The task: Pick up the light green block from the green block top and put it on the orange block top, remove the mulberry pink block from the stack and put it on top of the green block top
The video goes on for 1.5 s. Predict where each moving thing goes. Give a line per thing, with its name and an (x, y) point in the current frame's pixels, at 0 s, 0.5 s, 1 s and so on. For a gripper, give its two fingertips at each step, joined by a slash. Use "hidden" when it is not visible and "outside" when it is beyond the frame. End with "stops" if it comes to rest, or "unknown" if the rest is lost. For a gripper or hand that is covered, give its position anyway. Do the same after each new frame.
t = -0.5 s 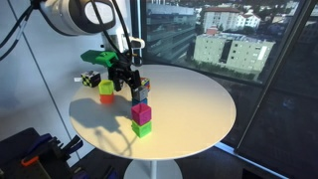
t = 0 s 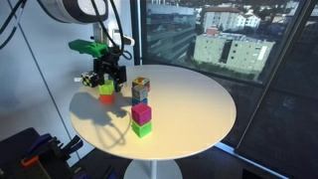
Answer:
gripper: (118, 92)/(103, 86) (111, 75)/(95, 71) (105, 60)/(90, 57) (102, 49)/(87, 46)

